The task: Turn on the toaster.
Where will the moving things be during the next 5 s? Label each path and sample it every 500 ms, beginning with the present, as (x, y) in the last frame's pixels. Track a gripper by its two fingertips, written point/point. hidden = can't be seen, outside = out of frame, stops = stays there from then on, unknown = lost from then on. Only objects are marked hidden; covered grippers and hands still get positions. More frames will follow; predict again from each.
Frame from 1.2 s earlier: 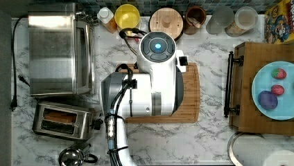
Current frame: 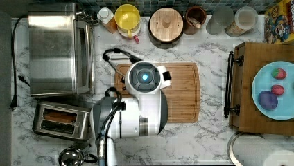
gripper: (141, 90)/(137, 88) (125, 104)/(122, 103) (109, 115)/(105, 114) (103, 120)/(99, 119) (102, 128)/(98, 128) (99, 131)/(95, 130) (100, 132)/(96, 131) (104, 131)/(100, 131) (107, 131)/(103, 130) (115, 134)/(111, 133) (117, 132)/(113, 131)

